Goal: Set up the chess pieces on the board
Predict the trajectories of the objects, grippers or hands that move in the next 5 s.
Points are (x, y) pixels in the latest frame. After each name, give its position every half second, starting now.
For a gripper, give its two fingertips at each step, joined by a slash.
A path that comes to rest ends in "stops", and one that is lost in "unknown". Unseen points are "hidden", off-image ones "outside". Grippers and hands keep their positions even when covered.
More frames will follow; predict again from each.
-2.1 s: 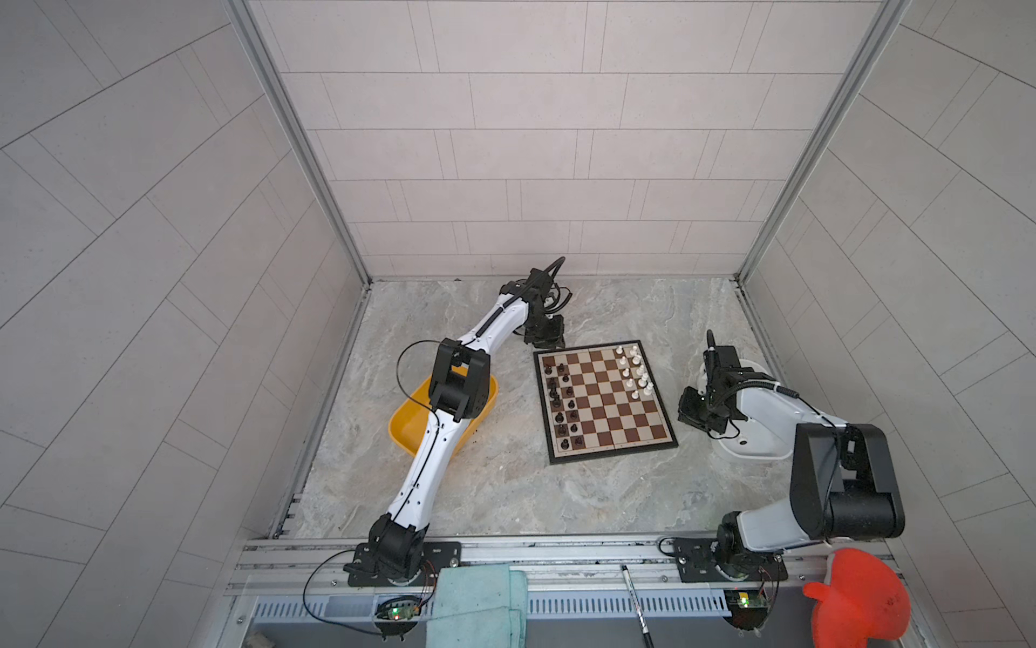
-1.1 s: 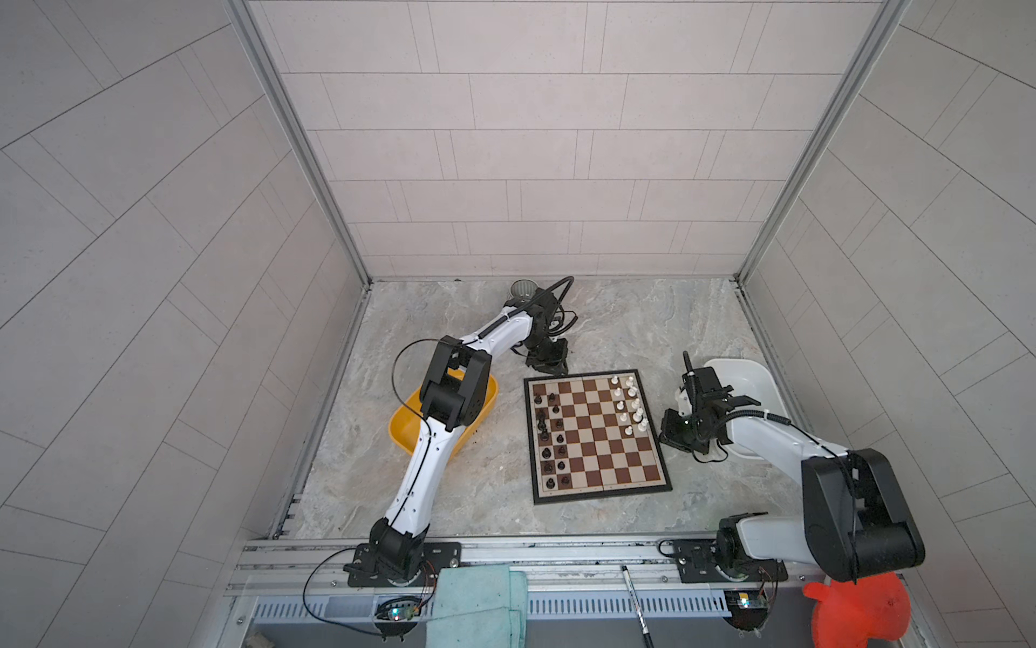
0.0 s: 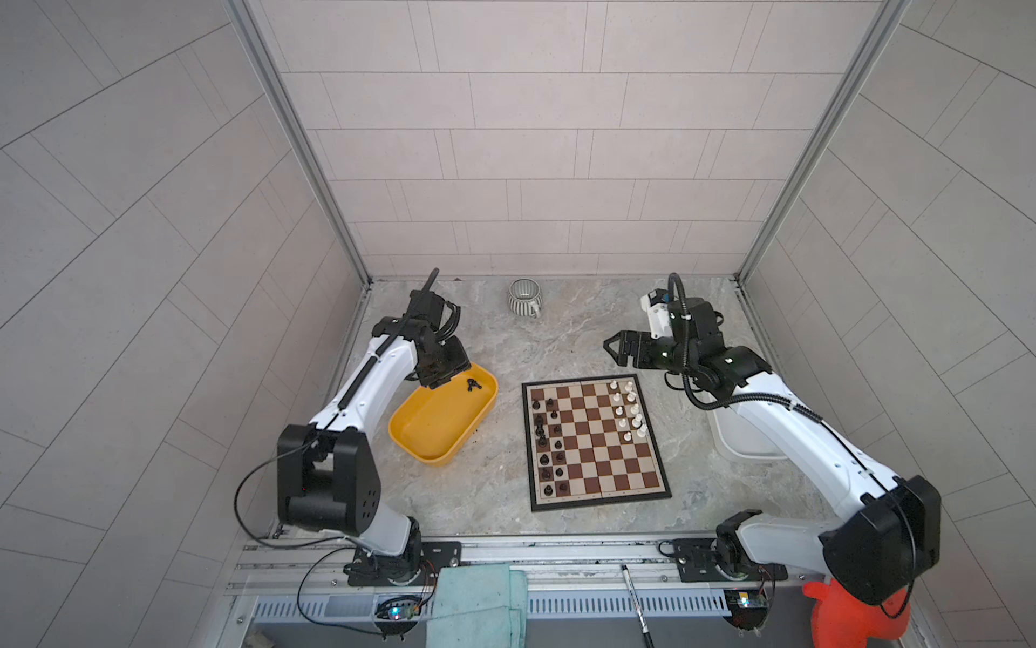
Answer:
black chess piece: (474, 384) (474, 384) (474, 384) (473, 384) (471, 384) (468, 384) (466, 386) (463, 380) (460, 369) (482, 359) (499, 346)
left gripper: (455, 376)/(469, 364) (459, 387)/(473, 377) (461, 386)/(475, 378) (463, 387)/(476, 381) (463, 386)/(473, 381) (461, 386)/(470, 381) (460, 387)/(468, 383) (458, 382)/(466, 377) (456, 373)/(463, 366) (480, 362)/(485, 354) (498, 349)/(501, 341)
right gripper: (618, 363)/(604, 343) (609, 367)/(593, 351) (608, 367)/(591, 352) (609, 368)/(591, 354) (609, 369)/(591, 355) (609, 371)/(591, 357) (609, 373)/(591, 358) (603, 374)/(584, 359) (592, 376)/(573, 360) (532, 370)/(523, 355) (500, 355)/(501, 345)

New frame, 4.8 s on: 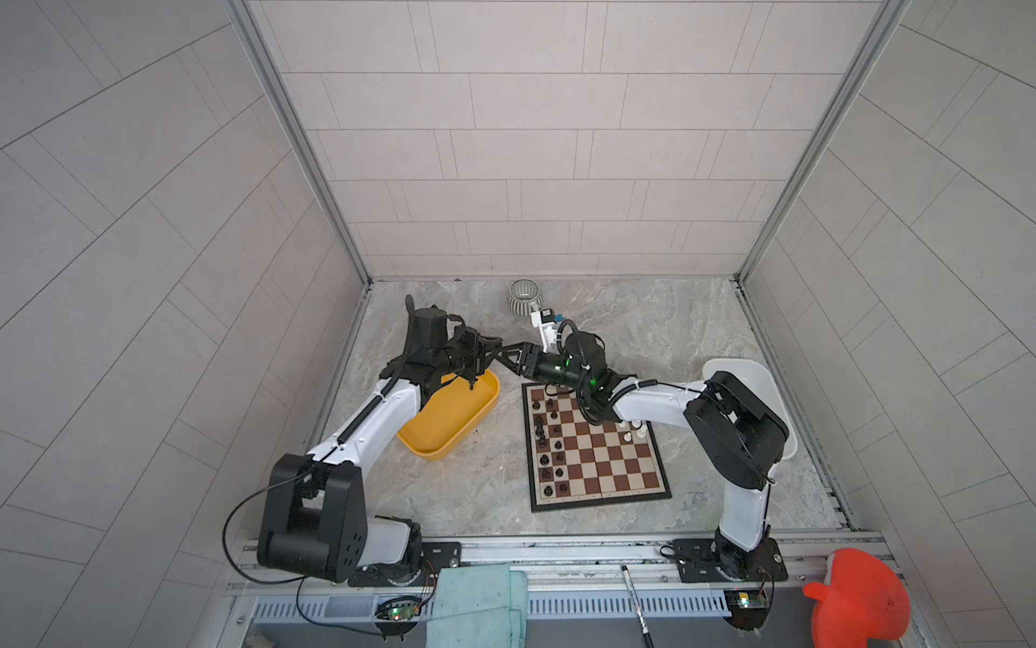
black chess piece: (499, 348) (500, 343) (500, 342) (500, 339) (510, 337) hidden hidden (536, 394) stops
left gripper: (497, 352)/(500, 343) (499, 345)/(502, 337) (499, 343)/(502, 335) (497, 343)/(500, 332) (484, 342)/(490, 313) (473, 374)/(465, 345) (467, 398)/(458, 369) stops
right gripper: (500, 360)/(500, 348) (500, 348)/(502, 340) (500, 345)/(502, 340) (500, 342)/(502, 337) (510, 340)/(512, 335) (548, 363)/(543, 354) (540, 384)/(532, 377) (539, 392)/(531, 390) (539, 394)/(531, 392) (540, 392)/(528, 391) (535, 379)/(522, 372)

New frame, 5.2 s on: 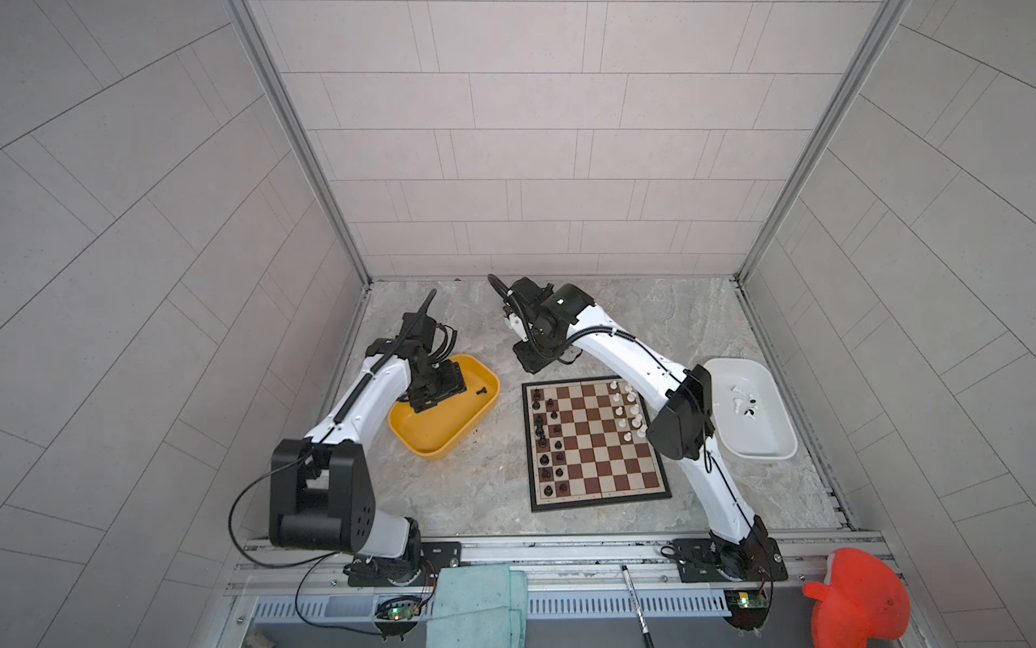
left gripper: (465, 390)/(456, 364) (459, 416)/(453, 385) (472, 418)/(467, 387) (473, 401)/(472, 376) (459, 399)/(474, 385) (454, 397)/(473, 388) (457, 393)/(471, 387) (461, 390)/(469, 387) (461, 388)/(469, 383) (476, 385)/(482, 379) (488, 380)/(492, 373)
right gripper: (533, 373)/(520, 363) (513, 402)/(499, 389) (504, 400)/(491, 388) (521, 394)/(508, 383) (557, 394)/(545, 385) (573, 394)/(561, 386) (575, 395)/(563, 386) (575, 397)/(563, 387) (569, 398)/(553, 387) (537, 394)/(520, 380) (513, 388)/(499, 375)

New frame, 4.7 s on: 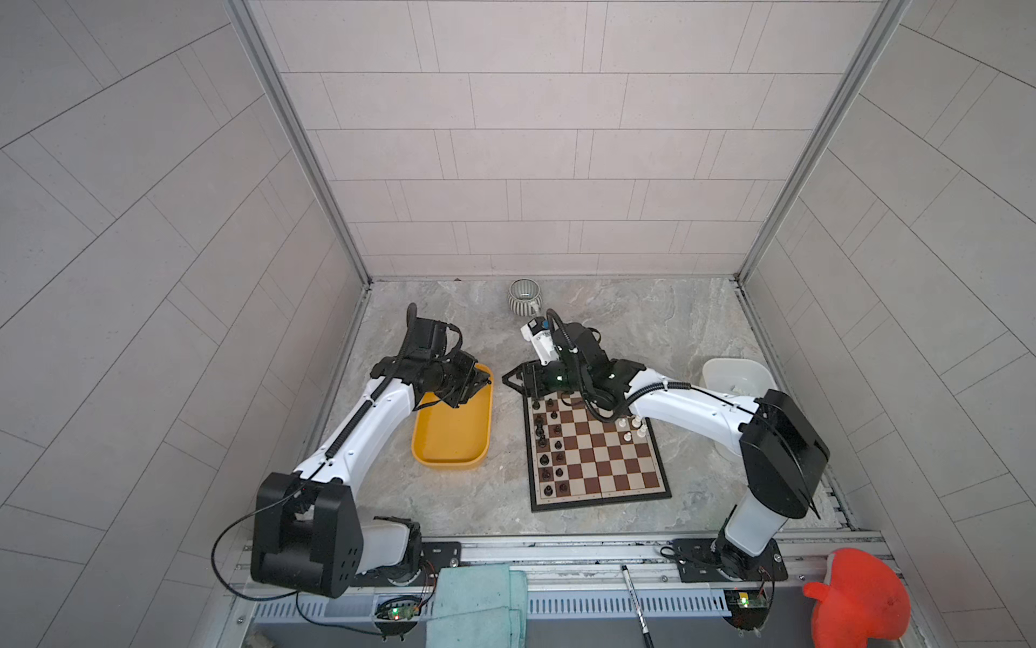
black chess pawn: (489, 379) (492, 374) (493, 371) (492, 369) hidden hidden (549, 392) (549, 392) (549, 392) (549, 392) hidden
left gripper: (486, 384)/(490, 377) (490, 378)/(493, 370) (492, 376)/(496, 364) (493, 382)/(495, 357) (497, 389)/(479, 363) (500, 395)/(482, 372) (502, 399)/(484, 377) (513, 391)/(496, 370) (539, 373)/(524, 350) (566, 356)/(553, 330) (586, 381)/(580, 355)
right gripper: (518, 392)/(502, 377) (510, 386)/(497, 373) (499, 378)/(494, 369) (502, 373)/(502, 366) (554, 374)/(546, 368) (553, 385)/(545, 381) (553, 392)/(543, 389) (579, 386)/(565, 382) (638, 373)/(626, 368) (698, 361)/(686, 355) (727, 399)/(717, 389)

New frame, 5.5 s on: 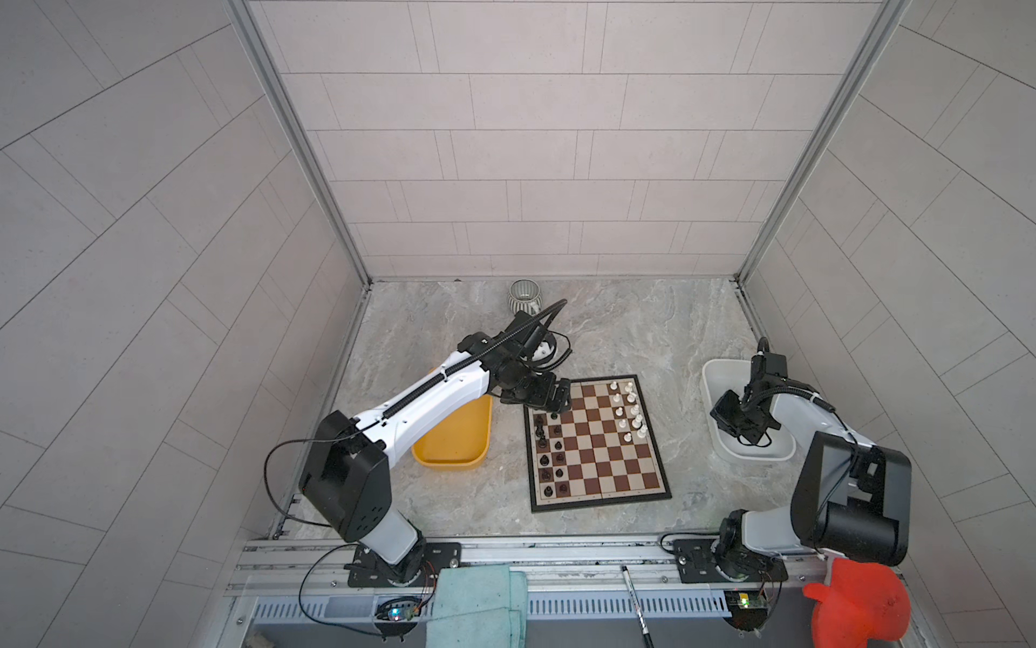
white plastic tray: (748, 408) (718, 404) stops
white chess pawn: hidden hidden (706, 387) (706, 386) (706, 386) (706, 386) (706, 386) (706, 386) (702, 366) (638, 360) (631, 343)
left gripper: (568, 407)/(568, 381) (568, 399)/(564, 371) (554, 373)/(541, 348) (554, 376)/(539, 353) (547, 373)/(531, 350) (546, 372)/(530, 349) (546, 371)/(529, 348) (547, 371)/(529, 348) (567, 359)/(547, 341) (625, 371)/(607, 353) (631, 350)/(620, 342)
right gripper: (719, 424)/(711, 413) (689, 407)/(682, 398) (704, 389)/(693, 379) (712, 387)/(696, 376) (712, 387)/(696, 379) (710, 387)/(699, 380) (709, 387)/(701, 381) (709, 387)/(702, 381) (705, 369)/(703, 363) (641, 360)/(638, 352) (633, 345)/(631, 339)

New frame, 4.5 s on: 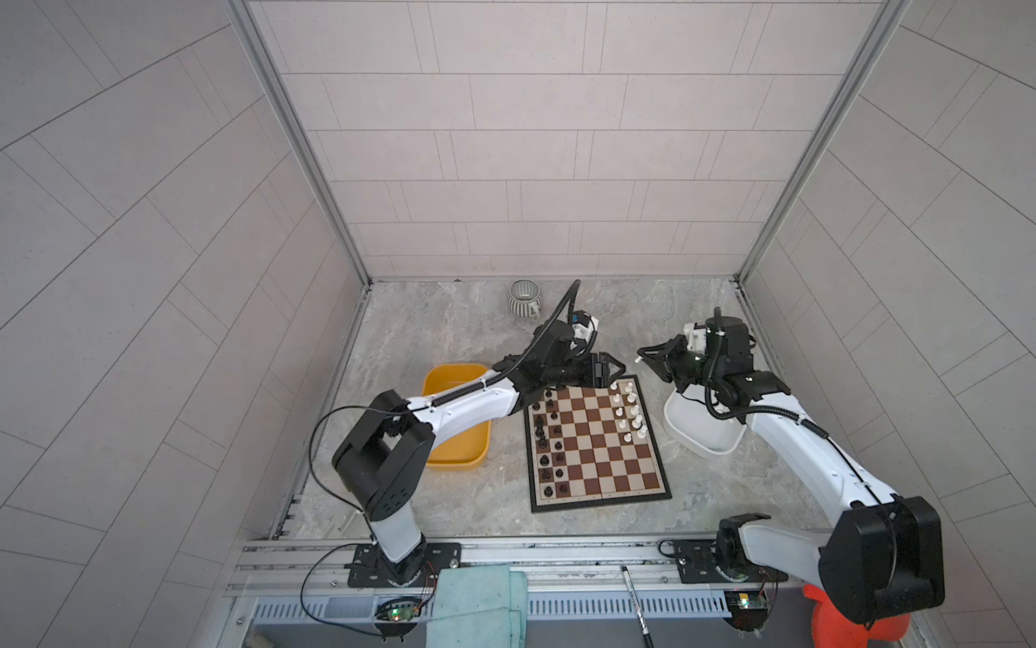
white chess pawn: (638, 360) (631, 343) (630, 343) (628, 398) (627, 434) (628, 441) stops
left gripper: (625, 371)/(607, 353) (631, 350)/(620, 342) (631, 347)/(626, 340) (626, 398)/(630, 394) (624, 433)/(632, 430) (626, 443)/(634, 441) (628, 454)/(636, 452) (628, 454)/(638, 452) (628, 449)/(643, 450) (590, 430)/(602, 420) (560, 415)/(570, 395)
right gripper: (641, 360)/(638, 352) (633, 345)/(631, 339) (636, 350)/(630, 335) (673, 372)/(667, 356) (697, 389)/(693, 370) (705, 398)/(702, 377) (712, 407)/(711, 384) (712, 407)/(711, 384) (712, 402)/(711, 379) (718, 395)/(710, 380) (719, 389)/(706, 379)

